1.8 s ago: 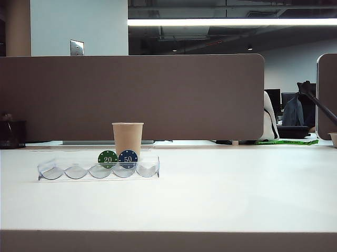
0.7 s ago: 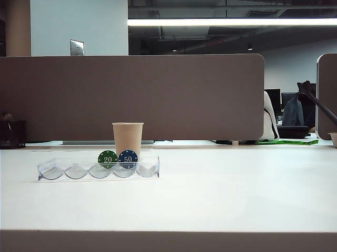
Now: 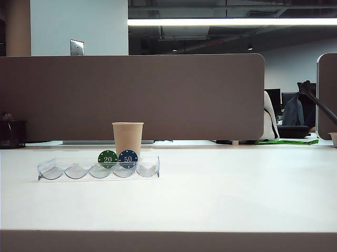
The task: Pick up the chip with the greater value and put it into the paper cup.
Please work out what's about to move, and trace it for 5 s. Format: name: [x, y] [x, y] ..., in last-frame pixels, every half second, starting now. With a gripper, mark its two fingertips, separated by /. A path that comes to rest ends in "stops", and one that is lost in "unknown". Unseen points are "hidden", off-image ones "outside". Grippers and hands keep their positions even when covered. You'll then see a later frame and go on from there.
robot's left gripper: outside outside outside outside [14, 50]/[14, 50] [17, 53]/[17, 53] [18, 57]/[18, 57] [21, 60]/[21, 60] stops
robot's right gripper: outside outside outside [233, 28]/[234, 28] [190, 43]/[191, 43] [170, 94]/[170, 94] [167, 104]/[168, 104] [161, 86]/[161, 86] [151, 127]/[151, 127] [135, 140]/[137, 139] [138, 147]/[140, 146]

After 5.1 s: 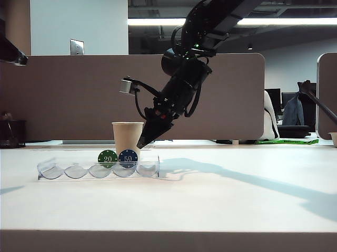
robot's right gripper: [138, 147]/[140, 146] [147, 146]/[149, 144] [142, 143]/[144, 142] [130, 138]/[134, 136] [125, 138]/[129, 135] [121, 139]/[125, 136] [121, 148]/[125, 144] [125, 148]/[129, 145] [126, 154]/[129, 150] stops

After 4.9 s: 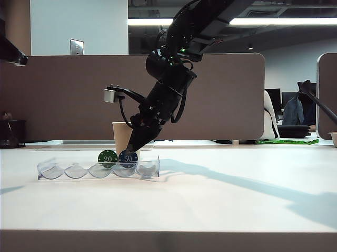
blue 50 poker chip: [128, 159] [128, 159] [128, 157] [128, 150] [125, 114] [119, 93] [124, 107] hidden hidden hidden hidden
robot's left gripper: [21, 58]/[21, 58] [21, 58]/[21, 58] [21, 58]/[21, 58] [21, 58]/[21, 58] [21, 58]/[21, 58] [21, 58]/[21, 58] [21, 58]/[21, 58] [21, 58]/[21, 58] [21, 57]/[21, 57] [14, 48]/[14, 48] [0, 29]/[0, 29]
robot's right gripper: [127, 154]/[128, 152] [127, 154]/[128, 153] [127, 153]/[128, 153] [127, 148]/[127, 148] [127, 114]/[127, 114] [118, 86]/[118, 86] [123, 107]/[124, 106] [125, 108]/[128, 106] [127, 97]/[128, 97] [168, 64]/[168, 64] [211, 36]/[211, 36]

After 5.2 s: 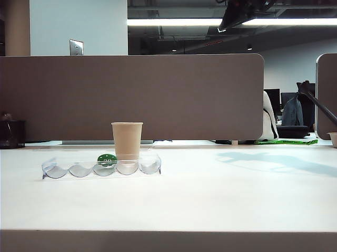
robot's right gripper: [220, 31]/[221, 31] [259, 11]/[259, 11] outside outside outside outside outside outside outside outside outside

